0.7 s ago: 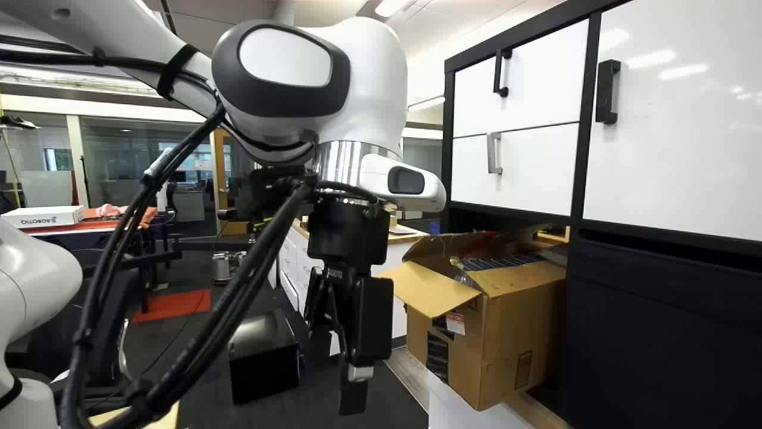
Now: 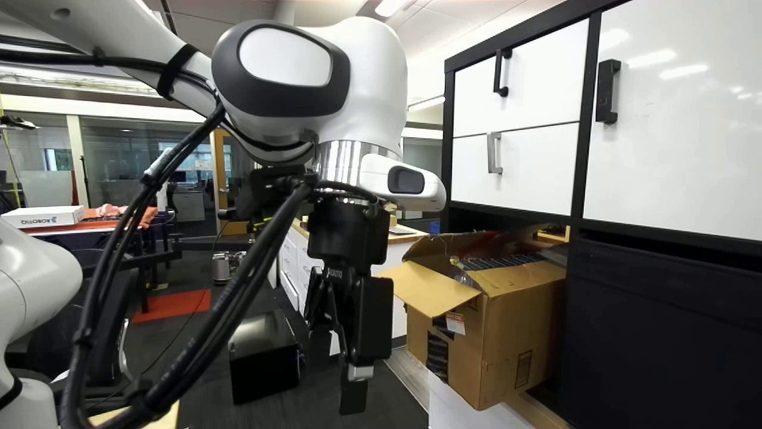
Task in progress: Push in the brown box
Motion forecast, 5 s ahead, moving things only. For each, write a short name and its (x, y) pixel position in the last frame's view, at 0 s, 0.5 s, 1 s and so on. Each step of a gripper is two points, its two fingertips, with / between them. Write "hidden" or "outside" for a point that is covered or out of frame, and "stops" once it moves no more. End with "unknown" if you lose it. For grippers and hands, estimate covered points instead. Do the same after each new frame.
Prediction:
brown cardboard box: (483, 313) (483, 313) (483, 313) (483, 313) (483, 313) (483, 313) (484, 313) (485, 313) (487, 313) (490, 311) (500, 307)
black robot gripper: (352, 410)/(320, 354) (366, 393)/(332, 347) (379, 376)/(344, 339) (385, 330)/(352, 306) (388, 304)/(361, 286) (394, 311)/(373, 292) (400, 333)/(383, 313) (415, 345)/(398, 323) (436, 342)/(416, 321) (449, 336)/(427, 317) (461, 329)/(440, 312)

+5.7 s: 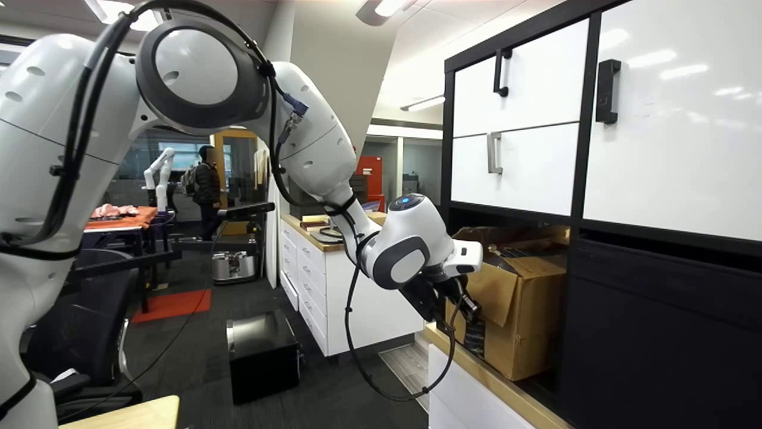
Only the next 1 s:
black robot gripper: (480, 319)/(457, 305) (444, 295)/(421, 281) (407, 271)/(385, 257)

